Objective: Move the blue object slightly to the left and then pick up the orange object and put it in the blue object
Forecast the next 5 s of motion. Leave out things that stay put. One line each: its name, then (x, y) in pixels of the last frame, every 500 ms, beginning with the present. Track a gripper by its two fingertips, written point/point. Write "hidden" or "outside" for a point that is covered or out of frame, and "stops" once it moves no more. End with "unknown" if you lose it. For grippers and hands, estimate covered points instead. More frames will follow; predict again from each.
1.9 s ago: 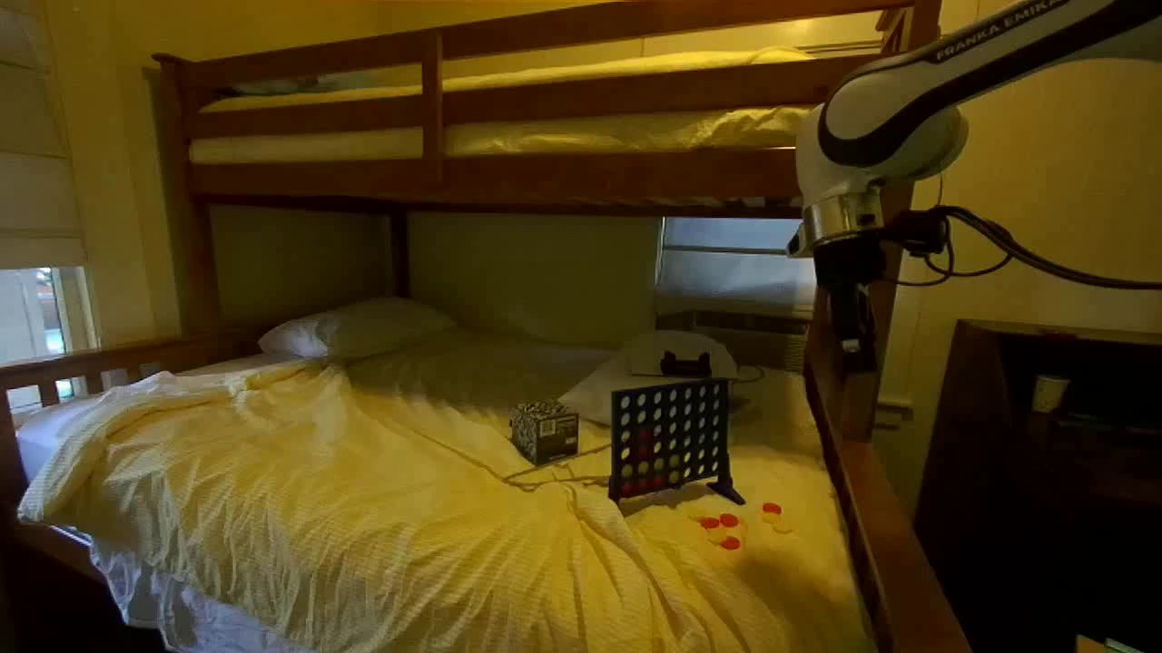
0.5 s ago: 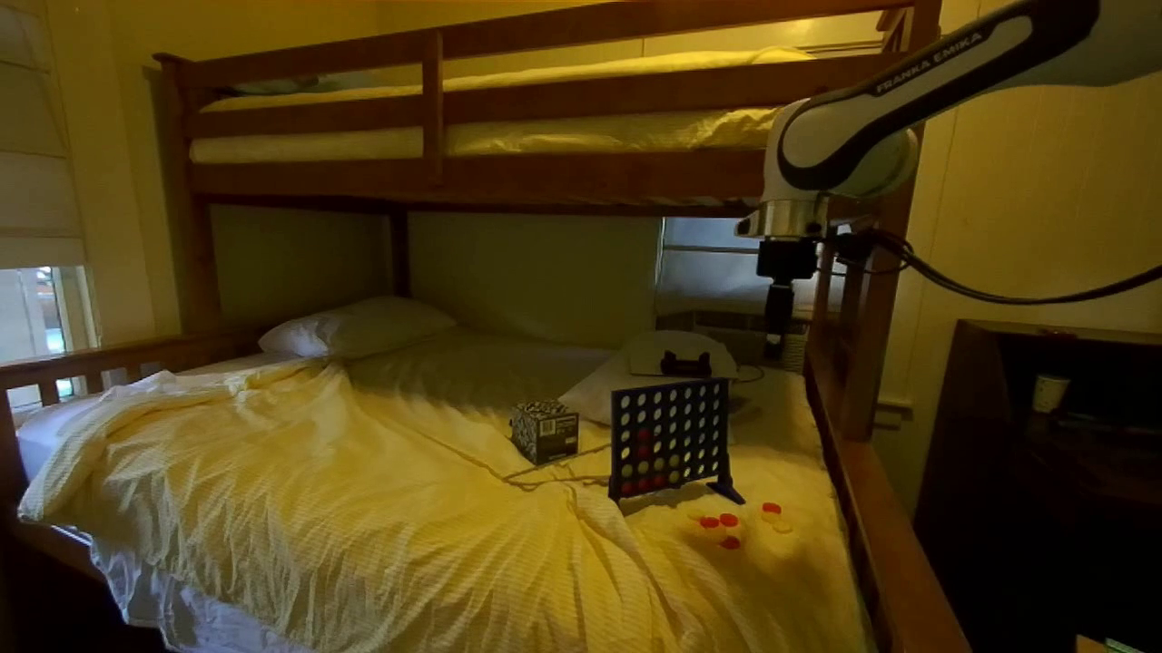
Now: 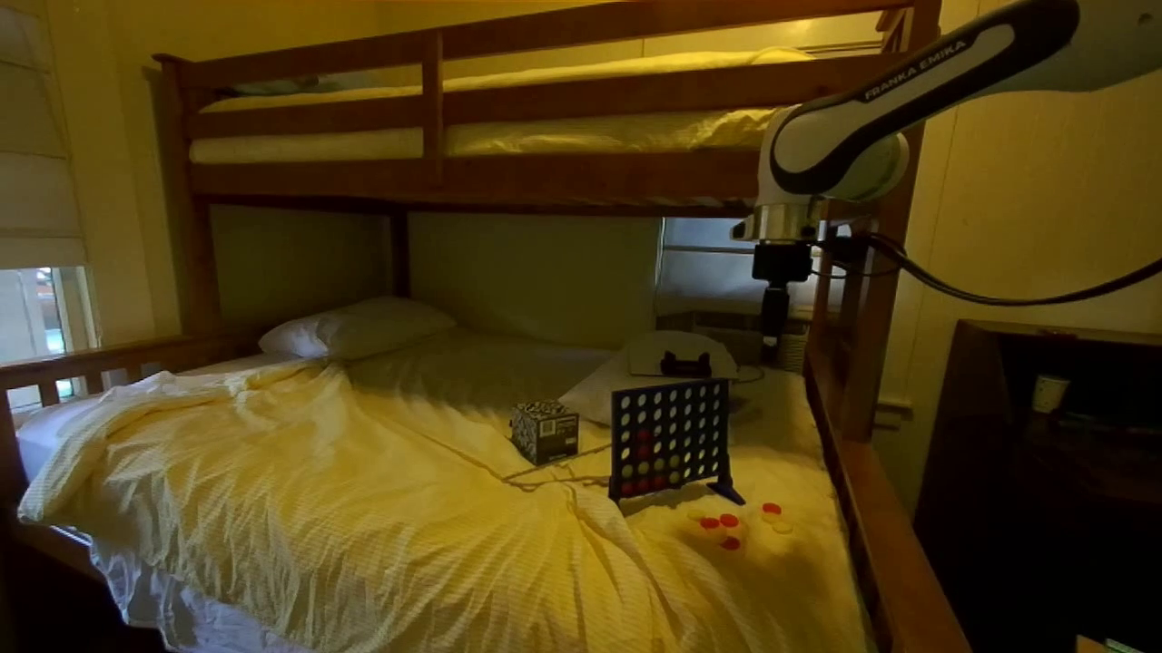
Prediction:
gripper: (773, 351)/(769, 361) (771, 350)/(768, 361) (749, 340)/(762, 355) (730, 340)/(752, 355) (710, 351)/(729, 365) (696, 358)/(710, 370) (685, 366)/(696, 380) (673, 375)/(681, 391) (674, 394)/(680, 405) (678, 400)/(678, 404) (675, 398)/(672, 399)

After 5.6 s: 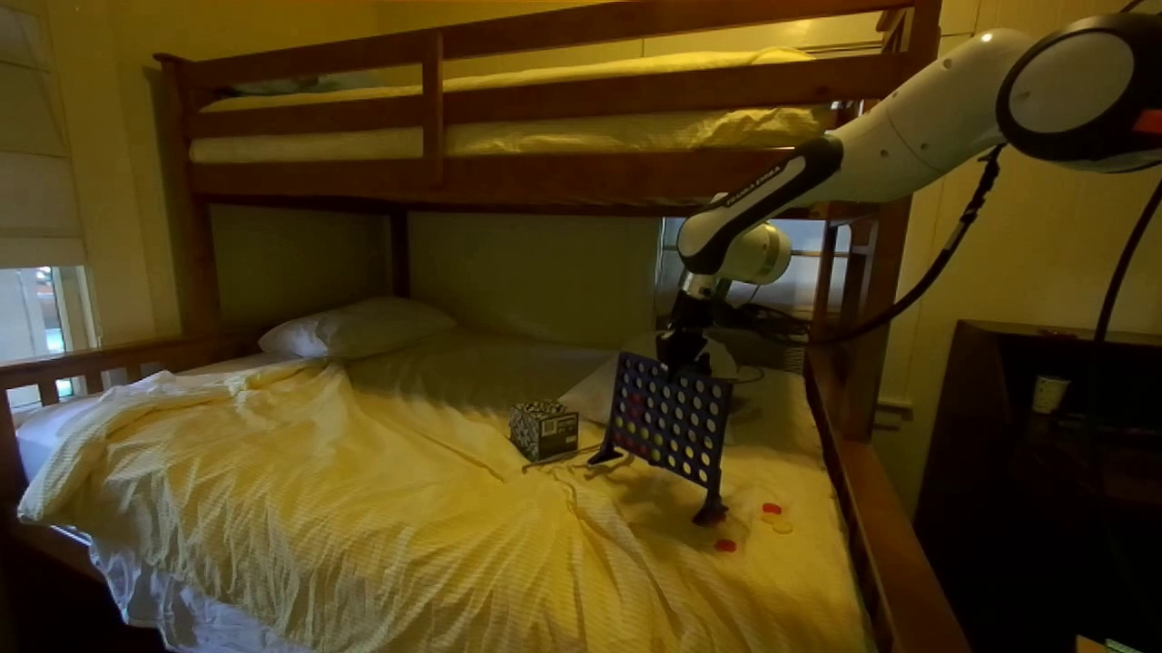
blue Connect Four grid: (666, 426) (654, 423) (632, 432) (627, 442) stops
gripper: (671, 381)/(666, 382) (658, 377)/(654, 377) (635, 387)/(630, 387) (626, 398)/(622, 400) (631, 393)/(616, 400) (635, 371)/(612, 381) (676, 348)/(653, 353) (741, 369)/(718, 368) (760, 410)/(731, 408) (759, 411)/(730, 410) (760, 451)/(724, 447)

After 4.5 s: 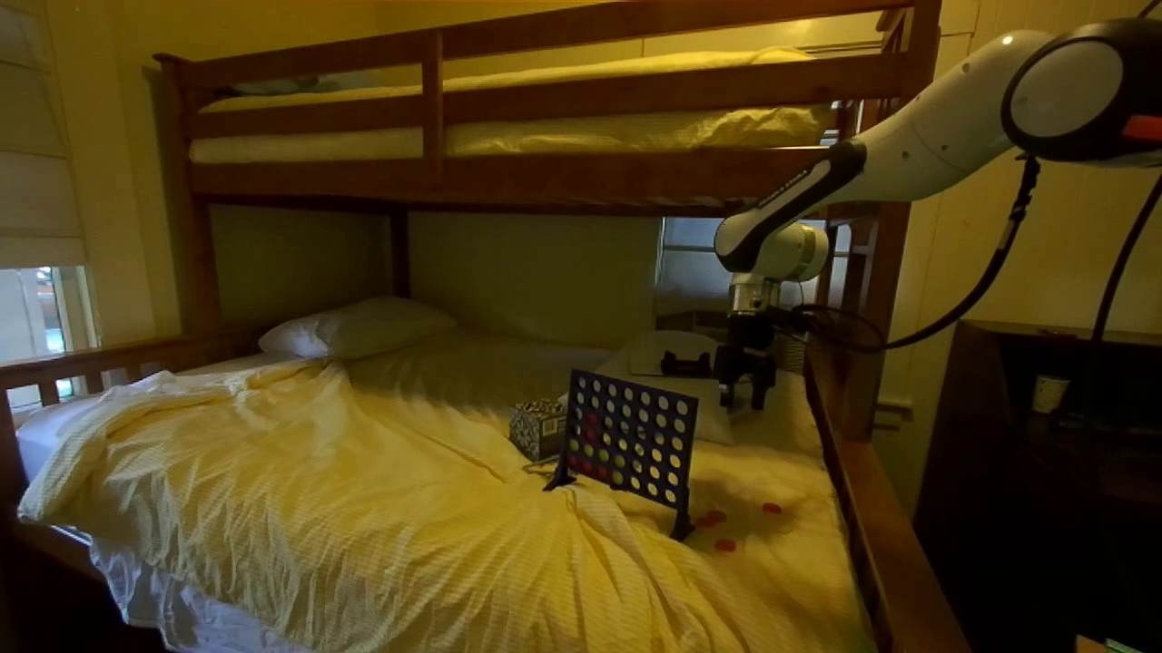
orange game disc: (715, 517) (715, 517) (715, 517) (715, 517) (715, 517) (715, 517) (715, 517) (712, 517) (710, 511) (715, 494) (730, 456)
gripper: (759, 410)/(729, 409) (760, 448)/(724, 445) (753, 477)/(714, 470) (741, 494)/(703, 483) (731, 511)/(707, 505) (736, 516)/(700, 506) (722, 517)/(708, 513) (720, 515)/(709, 512) (716, 507)/(712, 506) (719, 491)/(716, 491) (735, 449)/(732, 449)

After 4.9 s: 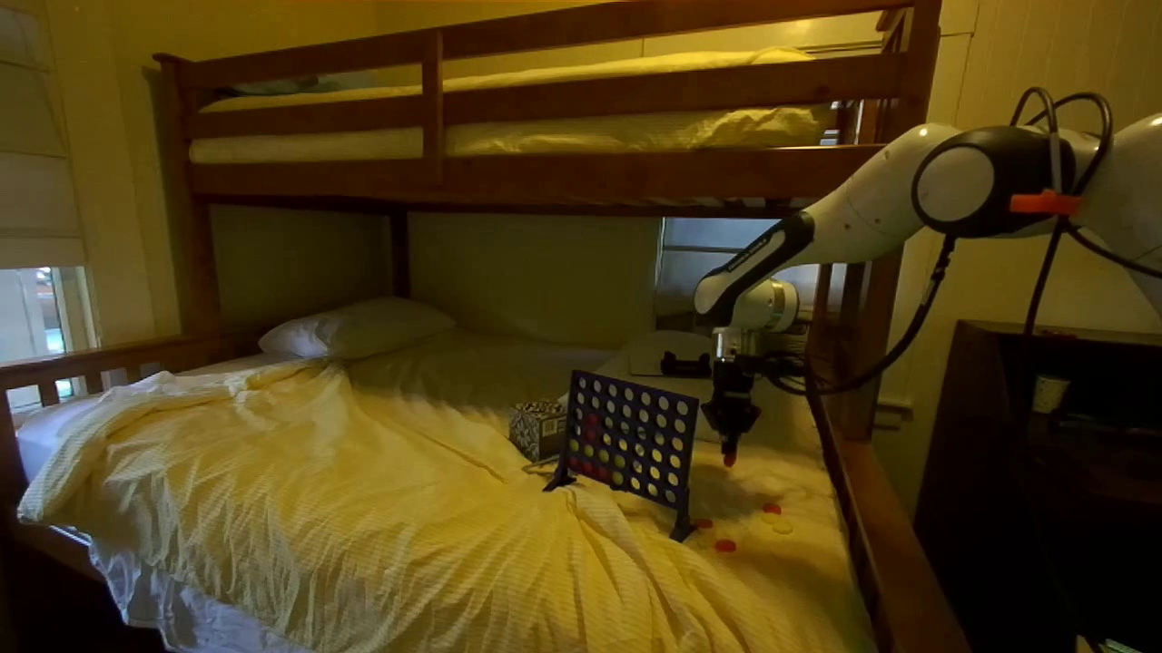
orange game disc: (728, 461) (740, 422) (734, 396) (726, 381) (712, 379) (702, 380) (696, 381) (690, 385) (686, 389) (683, 393) (669, 493)
gripper: (733, 455)/(730, 455) (743, 412)/(741, 413) (736, 383)/(735, 385) (722, 369)/(722, 371) (708, 369)/(708, 371) (699, 370)/(699, 372) (694, 372)/(693, 373) (687, 376)/(686, 378) (684, 383)/(683, 384) (682, 386)/(681, 387) (683, 385)/(677, 392)

